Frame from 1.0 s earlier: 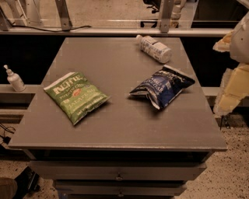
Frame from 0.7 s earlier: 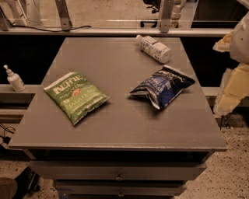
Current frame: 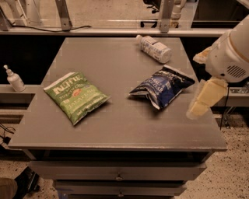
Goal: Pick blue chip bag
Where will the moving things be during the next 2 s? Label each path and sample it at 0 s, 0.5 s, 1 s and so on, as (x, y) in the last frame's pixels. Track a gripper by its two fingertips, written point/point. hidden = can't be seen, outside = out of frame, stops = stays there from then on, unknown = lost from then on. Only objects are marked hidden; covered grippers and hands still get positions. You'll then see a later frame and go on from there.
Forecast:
blue chip bag: (162, 87) (161, 86) (161, 86) (153, 83) (143, 84)
robot gripper with yellow fingers: (191, 116)/(195, 59) (174, 114)/(180, 66) (157, 112)/(165, 73) (152, 98)/(159, 75) (149, 82)/(151, 75)

